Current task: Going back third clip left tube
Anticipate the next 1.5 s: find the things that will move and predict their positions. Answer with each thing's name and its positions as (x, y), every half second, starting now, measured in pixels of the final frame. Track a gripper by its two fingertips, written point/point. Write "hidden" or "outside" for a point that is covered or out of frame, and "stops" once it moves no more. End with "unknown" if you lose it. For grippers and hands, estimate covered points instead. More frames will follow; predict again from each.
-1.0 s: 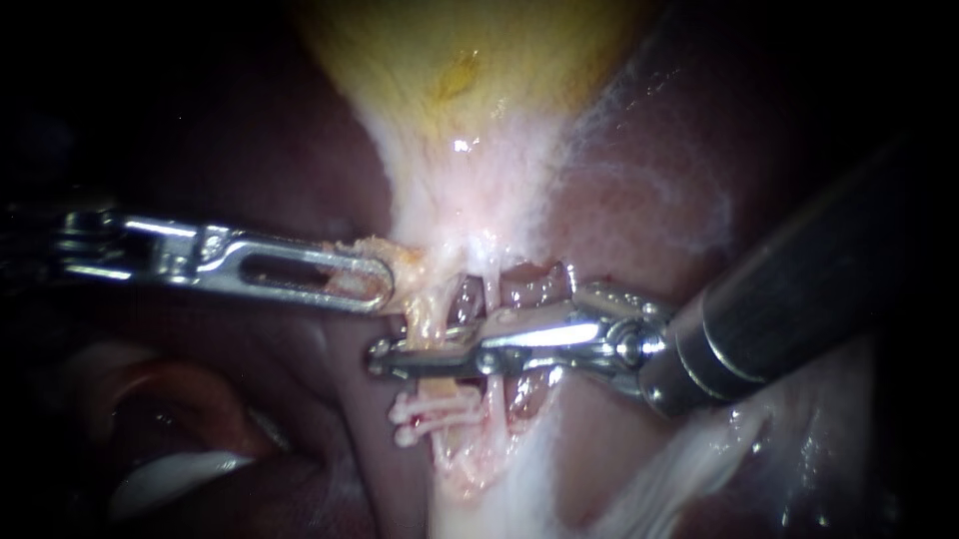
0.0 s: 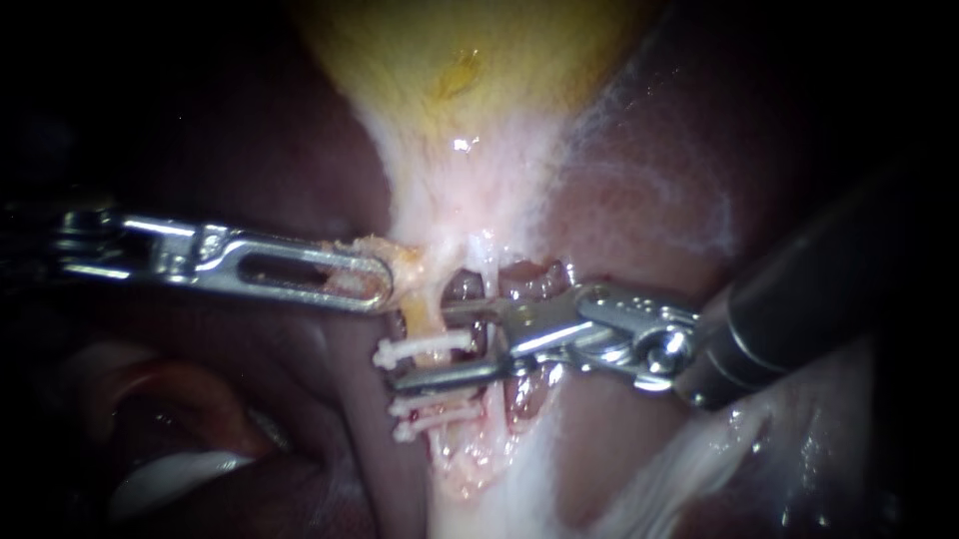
left gripper: (393, 286)/(388, 274) (389, 286)/(386, 274) (392, 284)/(388, 272) (413, 273)/(407, 259)
right gripper: (445, 308)/(391, 382) (516, 276)/(507, 363) (571, 256)/(574, 351) (587, 255)/(592, 352)

